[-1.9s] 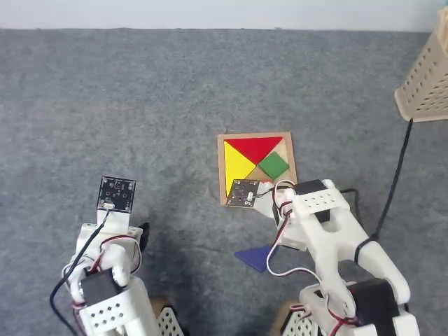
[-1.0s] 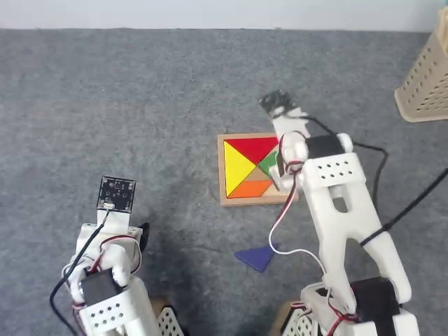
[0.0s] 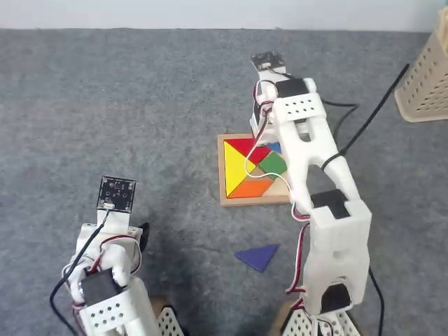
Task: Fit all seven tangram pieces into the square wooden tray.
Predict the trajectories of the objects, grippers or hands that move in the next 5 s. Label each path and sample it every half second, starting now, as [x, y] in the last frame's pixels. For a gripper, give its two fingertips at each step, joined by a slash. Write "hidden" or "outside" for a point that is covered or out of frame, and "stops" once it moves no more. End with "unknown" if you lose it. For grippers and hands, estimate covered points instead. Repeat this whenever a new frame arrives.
right gripper: [270, 145]/[286, 141] [270, 146]/[286, 142] [270, 147]/[286, 143] [270, 147]/[287, 143] [272, 146]/[290, 142] [271, 150]/[289, 146] [271, 152]/[287, 148] [270, 152]/[286, 148] [264, 152]/[279, 148] [271, 159]/[284, 156] [264, 166]/[277, 163]

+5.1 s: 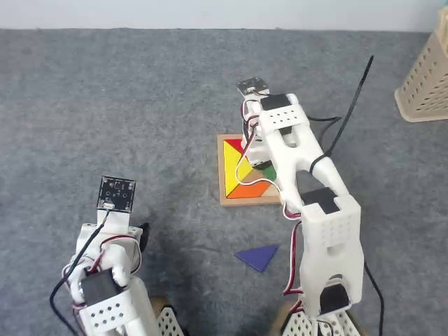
right gripper: [262, 167]/[274, 164] [290, 146]/[305, 144] [288, 162]/[307, 159] [288, 158]/[308, 155] [295, 155]/[313, 153] [294, 154]/[311, 152] [290, 153]/[308, 150] [291, 154]/[308, 150] [293, 156]/[308, 152] [296, 153]/[308, 150] [290, 151]/[299, 149]

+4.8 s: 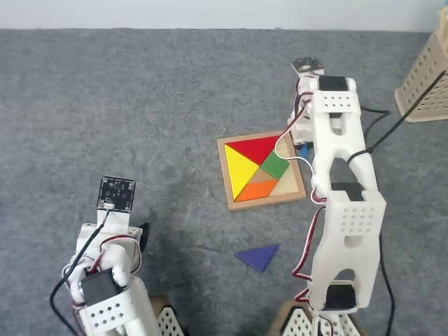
small blue triangle: [304, 150] [281, 156] [289, 154] [295, 152] [288, 152] [287, 152] [284, 151] [280, 151] [280, 150] [283, 149] [285, 148]
right gripper: [300, 148]/[309, 146] [277, 155]/[286, 152] [284, 152]/[293, 149] [291, 150]/[300, 148] [283, 150]/[292, 148] [282, 150]/[292, 147] [278, 149]/[290, 146] [273, 148]/[286, 145] [272, 145]/[286, 142] [273, 142]/[287, 139] [273, 147]/[286, 143]

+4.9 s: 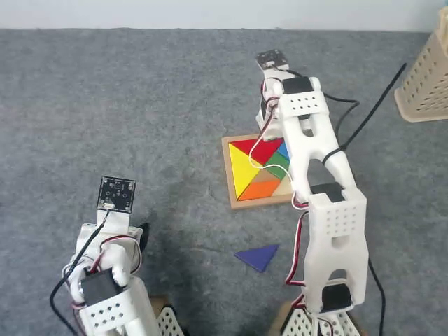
purple triangle: [258, 256] [258, 256] [258, 256] hidden hidden hidden hidden hidden hidden [305, 224] [304, 226]
right gripper: [274, 139]/[288, 136] [269, 181]/[280, 174] [263, 223]/[272, 212] [258, 261]/[264, 246] [257, 266]/[262, 251] [259, 264]/[263, 252] [269, 250]/[275, 240] [282, 232]/[289, 224] [290, 224]/[298, 217] [296, 222]/[304, 215] [297, 223]/[305, 216]

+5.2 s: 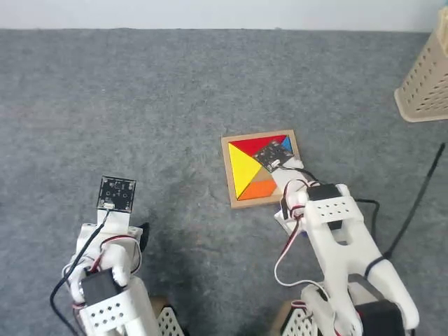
purple triangle: [303, 227] hidden [293, 171] [273, 172] [266, 175] [268, 180] [269, 181] [269, 181] [274, 184] [288, 183] [288, 183]
right gripper: [295, 225]/[304, 218] [310, 199]/[319, 195] [300, 175]/[310, 174] [270, 167]/[279, 170] [266, 168]/[275, 174] [267, 169]/[278, 176] [268, 166]/[280, 171] [269, 162]/[282, 167] [265, 176]/[279, 174] [279, 176]/[289, 176] [281, 183]/[290, 182]

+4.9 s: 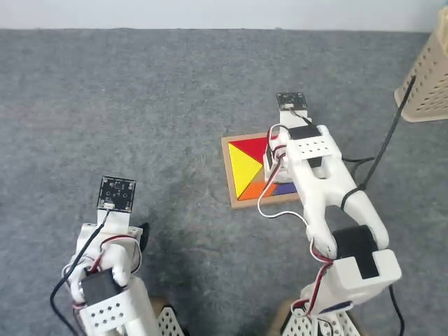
right gripper: [280, 181]/[288, 181] [287, 188]/[295, 187] [290, 183]/[298, 182] [293, 187]/[300, 186] [293, 188]/[300, 188] [299, 194]/[306, 193] [304, 200]/[311, 199] [309, 206]/[316, 204] stops

